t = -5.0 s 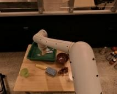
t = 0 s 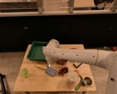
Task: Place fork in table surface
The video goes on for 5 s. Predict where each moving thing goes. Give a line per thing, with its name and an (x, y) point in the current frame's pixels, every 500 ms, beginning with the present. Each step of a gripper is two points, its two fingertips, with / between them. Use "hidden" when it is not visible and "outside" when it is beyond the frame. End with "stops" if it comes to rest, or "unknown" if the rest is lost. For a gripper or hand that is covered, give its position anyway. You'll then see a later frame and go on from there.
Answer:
metal fork: (54, 63) (55, 64) (56, 65) (57, 66) (57, 67) (58, 67) (59, 68) (60, 69) (61, 70) (62, 71) (63, 72)
robot's right gripper: (51, 66)/(49, 64) (52, 67)/(51, 65) (54, 68)/(51, 65) (56, 67)/(54, 66) (57, 68)/(55, 66) (57, 68)/(56, 67) (58, 69)/(56, 68) (59, 70)/(57, 69) (60, 72)/(59, 71) (60, 73)/(59, 72) (60, 73)/(59, 72)

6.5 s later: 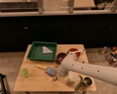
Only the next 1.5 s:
metal fork: (61, 76) (59, 78) (57, 80) (57, 81)
robot's right gripper: (59, 78)/(58, 76) (58, 81)/(56, 80) (58, 85)/(53, 80) (60, 87)/(51, 77)

